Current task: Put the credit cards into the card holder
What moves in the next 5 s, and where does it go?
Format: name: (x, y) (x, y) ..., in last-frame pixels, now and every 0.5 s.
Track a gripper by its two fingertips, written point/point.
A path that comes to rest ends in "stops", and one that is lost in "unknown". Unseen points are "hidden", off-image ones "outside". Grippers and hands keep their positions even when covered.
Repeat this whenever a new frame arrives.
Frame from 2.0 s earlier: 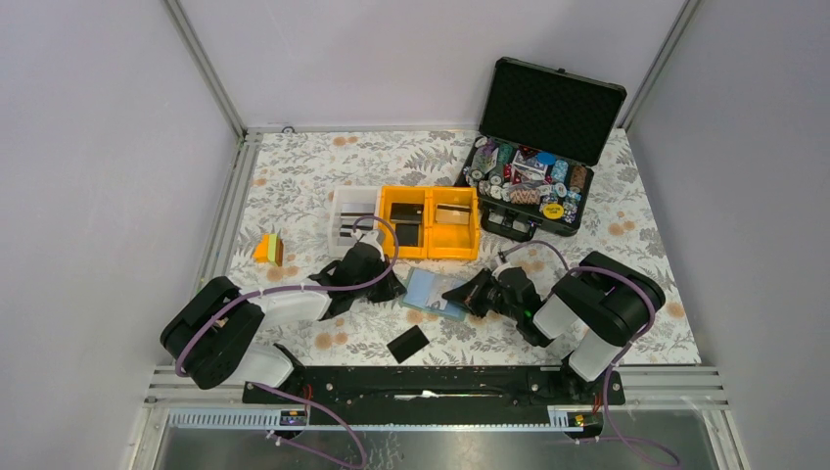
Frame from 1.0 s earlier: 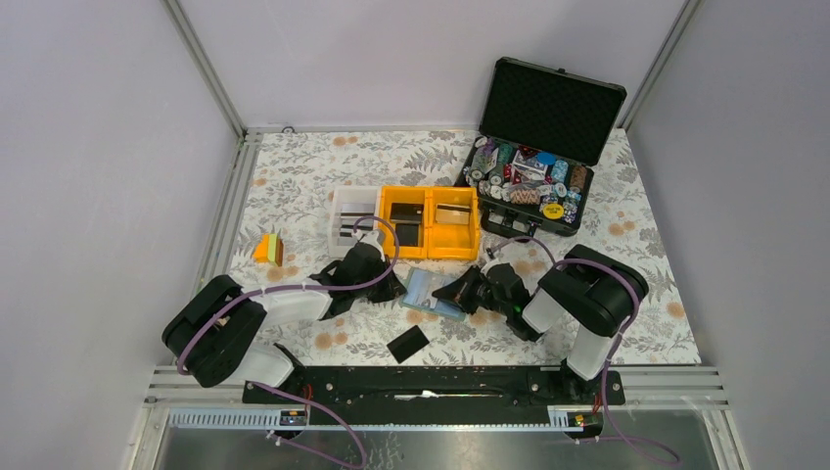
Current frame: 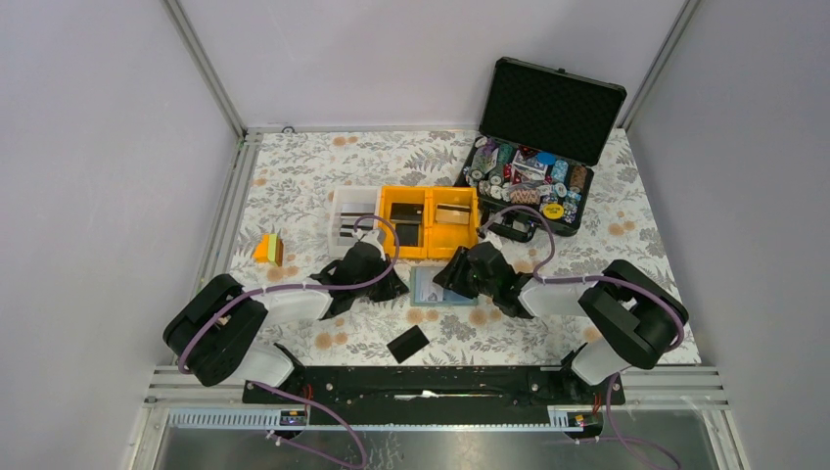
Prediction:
green card holder: (444, 286) (436, 284) (435, 284) (435, 284) (432, 286) (428, 288) (426, 289) (430, 289) (436, 292) stops
pale credit card: (431, 287) (424, 286) (422, 286) (422, 287) (419, 288) hidden hidden (412, 284) hidden hidden hidden
robot's left gripper: (407, 289)/(408, 289) (409, 289)/(409, 289) (406, 286)/(408, 286) (384, 282)/(399, 279) (393, 283)/(394, 283) (396, 283)/(397, 283) (387, 278)/(388, 277) (406, 265)/(407, 264) (440, 275)/(441, 275) (442, 276)/(466, 279) (412, 272)/(424, 270)
robot's right gripper: (435, 279)/(445, 283) (424, 279)/(434, 281) (416, 279)/(433, 280) (415, 281)/(434, 280) (410, 282)/(429, 280) (402, 290)/(419, 287) (402, 282)/(428, 276) (449, 274)/(473, 275) (458, 282)/(476, 286) stops

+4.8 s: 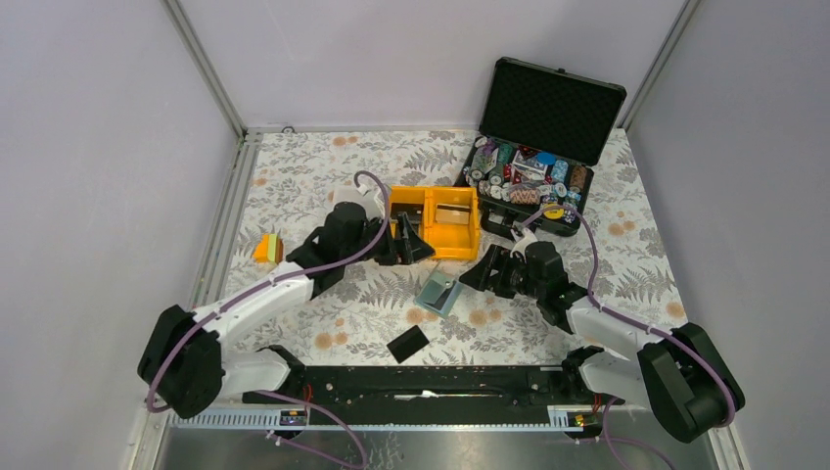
robot's left gripper: (413, 252)/(435, 251) (429, 280)/(433, 280) (437, 292)/(439, 291) (438, 291)/(440, 291) (426, 280)/(441, 279) (417, 293)/(428, 286) (430, 291)/(436, 286) (419, 292)/(428, 287) (429, 284)/(433, 282) (427, 283)/(428, 283) (418, 291)/(418, 293)
robot's right gripper: (460, 278)/(479, 282) (455, 275)/(472, 281) (451, 286)/(468, 293) (448, 280)/(457, 283) (453, 281)/(453, 281) (454, 286)/(454, 286) (455, 285)/(455, 285) (459, 285)/(459, 285) (454, 271)/(454, 271) (441, 265)/(451, 263) (434, 280)/(439, 268)

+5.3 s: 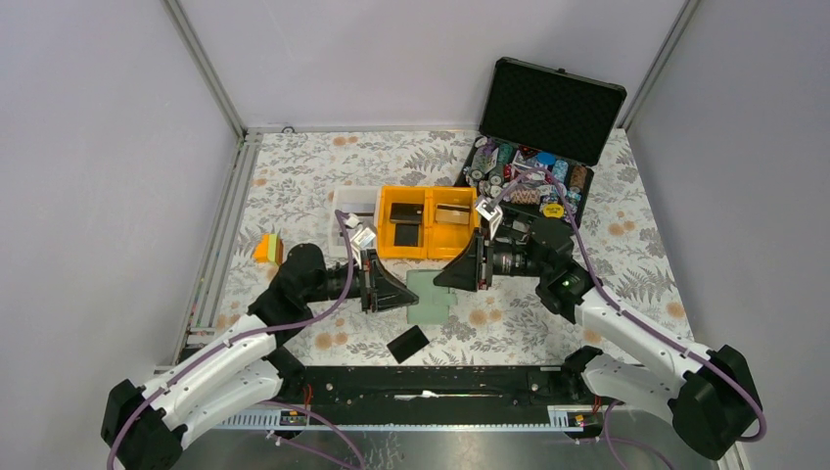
green card holder: (428, 296) (422, 279) (407, 277) (393, 274) (369, 262) (355, 258) (354, 257) (355, 258) (355, 258) (355, 258) (361, 262)
robot's left gripper: (418, 295)/(418, 296) (382, 265)/(396, 262) (378, 275)/(383, 250) (383, 278)/(384, 274) (363, 255)/(363, 254) (345, 253)/(346, 253) (346, 252)/(348, 252) (346, 253)/(348, 253) (347, 253)/(348, 253) (346, 253)/(348, 253) (354, 257)/(357, 257)
robot's right gripper: (433, 281)/(434, 278) (430, 262)/(430, 262) (401, 277)/(401, 277) (386, 290)/(386, 290) (402, 287)/(423, 255) (407, 263)/(424, 256) (388, 267)/(396, 266) (391, 259)/(396, 258) (388, 256)/(389, 256) (388, 258)/(388, 258) (378, 254)/(378, 254)

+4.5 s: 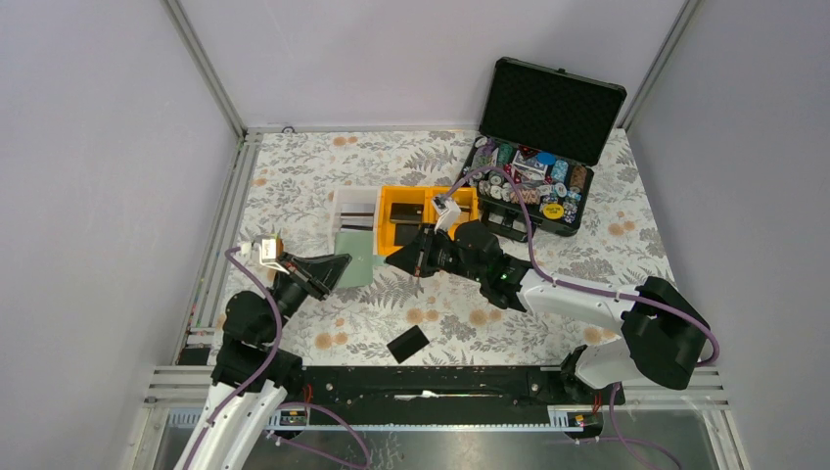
robot's left gripper: (346, 253)/(348, 253) (355, 257)/(357, 257) (360, 260)/(363, 260) (361, 260)/(363, 260) (359, 260)/(362, 259) stops
robot's right gripper: (388, 258)/(388, 258) (378, 254)/(378, 254) (377, 258)/(377, 258) (376, 259)/(376, 259) (375, 259)/(375, 259) (373, 261)/(373, 261) (371, 262)/(371, 262) (367, 265)/(367, 265) stops

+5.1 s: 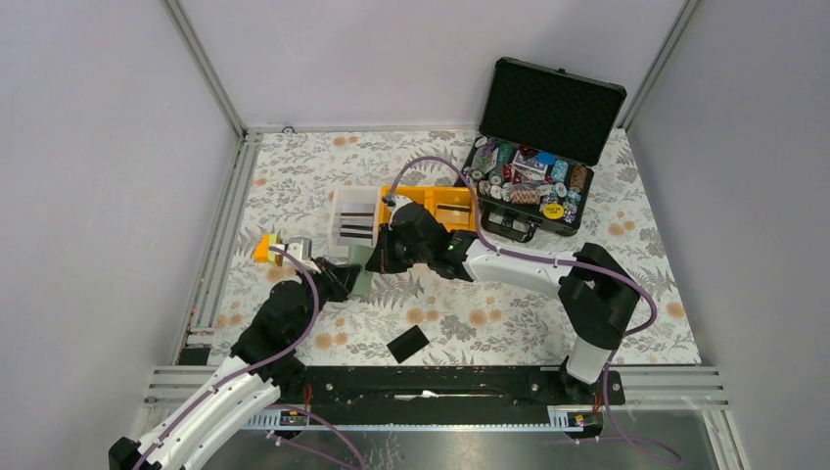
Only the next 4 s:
green card holder: (359, 270) (359, 270) (360, 267) (360, 263) (375, 280) (393, 302) (401, 313) stops
robot's left gripper: (358, 265)/(360, 265) (359, 265)/(361, 265) (357, 262)/(359, 262) (354, 259)/(357, 258) (373, 268)/(375, 267) (393, 299)/(395, 299) (401, 316)/(403, 316) (392, 300)/(408, 300) (326, 253)/(356, 241)
robot's right gripper: (365, 269)/(365, 269) (366, 268)/(366, 268) (362, 265)/(362, 265) (360, 260)/(363, 261) (392, 239)/(418, 239) (460, 227)/(488, 232) (469, 231)/(497, 236) (470, 234)/(499, 239) (484, 225)/(518, 228)

